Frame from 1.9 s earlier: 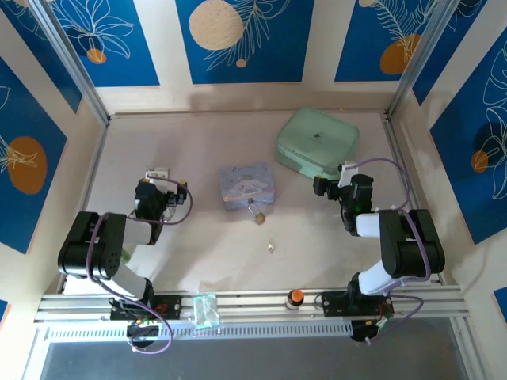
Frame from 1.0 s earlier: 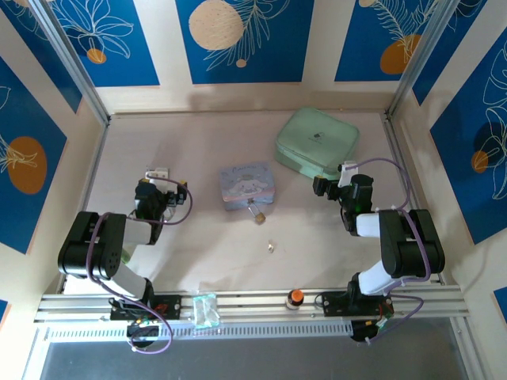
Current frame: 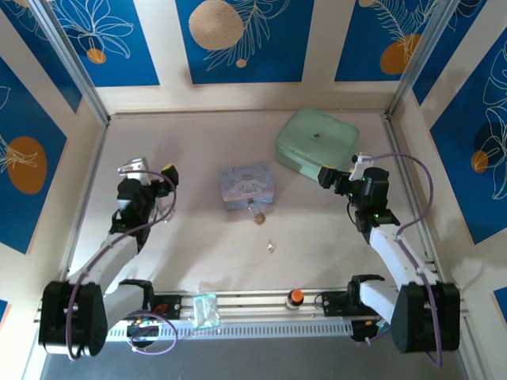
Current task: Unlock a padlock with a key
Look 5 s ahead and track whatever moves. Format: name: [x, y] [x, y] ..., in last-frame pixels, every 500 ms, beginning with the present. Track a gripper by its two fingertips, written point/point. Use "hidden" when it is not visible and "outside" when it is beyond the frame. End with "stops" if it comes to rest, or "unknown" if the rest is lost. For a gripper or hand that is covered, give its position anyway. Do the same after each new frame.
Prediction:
small metal key: [271, 247] [271, 247] [271, 247] hidden hidden hidden hidden hidden [261, 245] [261, 242] [261, 239]
left gripper: [169, 166]/[132, 170] [194, 198]/[159, 196] [223, 227]/[191, 221] [232, 234]/[201, 226] [238, 238]/[208, 228] [242, 239]/[213, 229] [243, 238]/[214, 228] [245, 234]/[220, 227] [257, 234]/[247, 232] [261, 233]/[257, 234] [263, 233]/[259, 235]
right gripper: [325, 167]/[359, 172] [292, 206]/[324, 197] [266, 233]/[295, 217] [263, 241]/[287, 226] [264, 247]/[283, 233] [266, 252]/[277, 242] [268, 251]/[273, 245] [266, 248]/[268, 243] [263, 247]/[265, 247] [261, 244]/[263, 246] [260, 242]/[262, 245]

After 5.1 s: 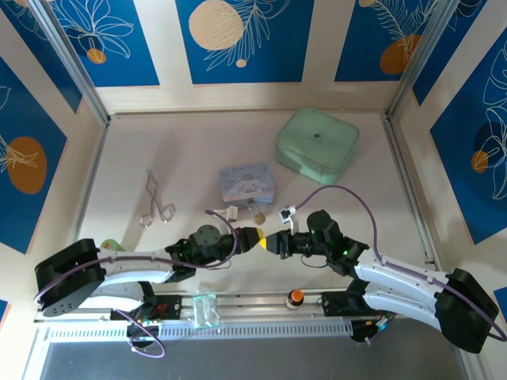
small metal key: [261, 239] [258, 237] [246, 232] [244, 224] [242, 221] [241, 221] [245, 220] [254, 218] [282, 222] [284, 225] [283, 226]
left gripper: [263, 233]/[260, 235] [261, 231]/[259, 234] [246, 224]/[245, 228] [244, 216]/[243, 220] [243, 212]/[241, 216] [241, 212]/[240, 217] [242, 215]/[232, 217] [246, 221]/[217, 218] [264, 217]/[242, 210] [265, 219]/[247, 212] [265, 217]/[252, 218]
right gripper: [260, 242]/[262, 245] [257, 241]/[262, 243] [257, 230]/[262, 231] [249, 226]/[257, 224] [245, 225]/[252, 222] [242, 226]/[245, 223] [245, 224]/[247, 222] [254, 220]/[257, 218] [282, 226]/[284, 223] [284, 229]/[287, 226] [283, 230]/[285, 228]

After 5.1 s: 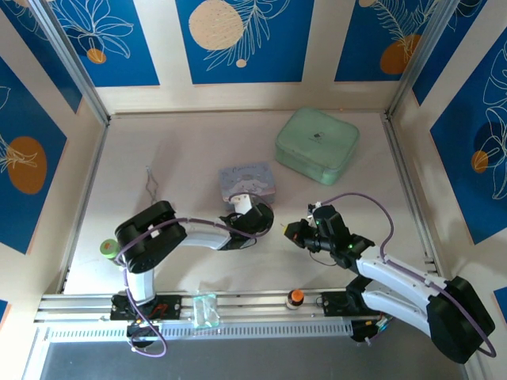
small metal key: [283, 226] [277, 227] [271, 230] [266, 231] [262, 232] [261, 232] [261, 231] [262, 230] [263, 230] stops
right gripper: [283, 230]/[285, 228] [277, 231]/[279, 228] [271, 233]/[274, 230] [267, 234]/[269, 231] [262, 235]/[265, 232] [261, 236]/[263, 232] [261, 235]/[263, 232] [262, 235]/[264, 231] [263, 235]/[265, 231] stops

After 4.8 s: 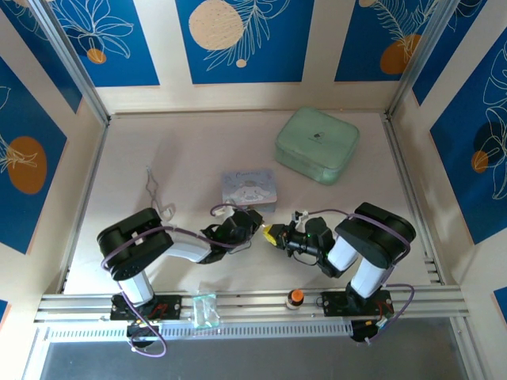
small metal key: [265, 226] [265, 225] [265, 224] [265, 222] [267, 221] [272, 225] [273, 232] [271, 235] [268, 235] stops
brass padlock: [257, 217] [257, 216] [258, 216] [258, 215] [260, 214] [266, 218] [268, 223] [265, 225] [262, 225] stops
lavender cartoon tin box: [249, 192] [249, 191] [249, 190] [249, 189] [251, 188] [259, 193] [261, 197] stops
left gripper: [262, 219]/[256, 224] [262, 219]/[256, 223] [263, 217]/[257, 222] [264, 216]/[257, 221] [266, 215]/[260, 220] [272, 219]/[265, 224] [273, 225]/[266, 229] [270, 228]/[264, 232] [268, 227]/[261, 231] stops
right gripper: [264, 231]/[266, 228] [264, 230]/[266, 227] [264, 229]/[267, 225] [264, 225]/[266, 222] [266, 228]/[267, 219] [271, 227]/[274, 219] [274, 227]/[276, 221] [269, 238]/[270, 231] [267, 239]/[268, 233] stops

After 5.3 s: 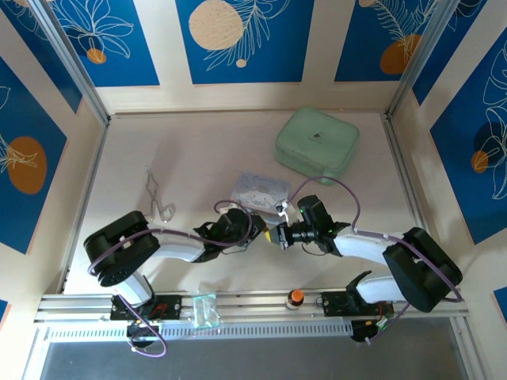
small metal key: [266, 232] [266, 232] [266, 236] [264, 242] hidden hidden hidden hidden hidden hidden [233, 247]
brass padlock: [260, 224] [260, 225] [258, 228] [256, 233] hidden hidden hidden hidden [230, 230] stops
lavender cartoon tin box: [259, 199] [259, 200] [258, 202] [257, 203] [255, 205] [253, 206] [251, 207] [247, 208] stops
left gripper: [266, 226]/[260, 230] [266, 226]/[260, 231] [265, 230]/[258, 235] [263, 236]/[256, 240] [257, 239]/[250, 242] [250, 240]/[243, 242] [245, 241]/[237, 242] [246, 242]/[228, 237] [261, 249]/[231, 240] [269, 259]/[236, 248] [235, 234]/[204, 222]
right gripper: [265, 236]/[268, 233] [266, 234]/[269, 231] [273, 231]/[275, 226] [276, 230]/[278, 224] [272, 232]/[273, 227] [268, 233]/[270, 229] [268, 233]/[269, 228] [268, 233]/[269, 228] [270, 234]/[272, 230] [272, 237]/[273, 232] [257, 246]/[259, 241]

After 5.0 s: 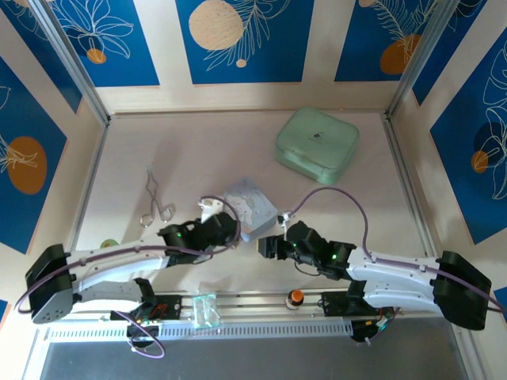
small metal key: [233, 247] hidden [232, 241] hidden hidden hidden [238, 238] [246, 241] [253, 243] [265, 241] [272, 243]
brass padlock: [230, 232] [229, 232] [238, 229] [239, 228] [239, 227] [240, 226] [243, 226] [249, 226] [254, 227] [265, 226] [269, 227]
lavender cartoon tin box: [247, 208] [247, 208] [250, 199] [250, 198] [250, 198] [252, 197] [257, 198] [257, 198] [258, 197] [267, 196] [269, 198]
left gripper: [235, 234]/[204, 222] [223, 210]/[195, 199] [221, 222]/[192, 211] [221, 221]/[192, 210] [222, 221]/[192, 210] [229, 211]/[201, 201] [245, 189]/[219, 180] [242, 195]/[217, 185] [239, 201]/[214, 191] [247, 202]/[219, 191] [259, 192]/[233, 182]
right gripper: [257, 246]/[259, 241] [215, 249]/[217, 245] [243, 235]/[246, 226] [240, 236]/[245, 229] [236, 237]/[243, 231] [235, 236]/[243, 233] [239, 234]/[245, 233] [246, 234]/[251, 234] [252, 235]/[258, 235] [263, 234]/[269, 235] [268, 236]/[274, 235]

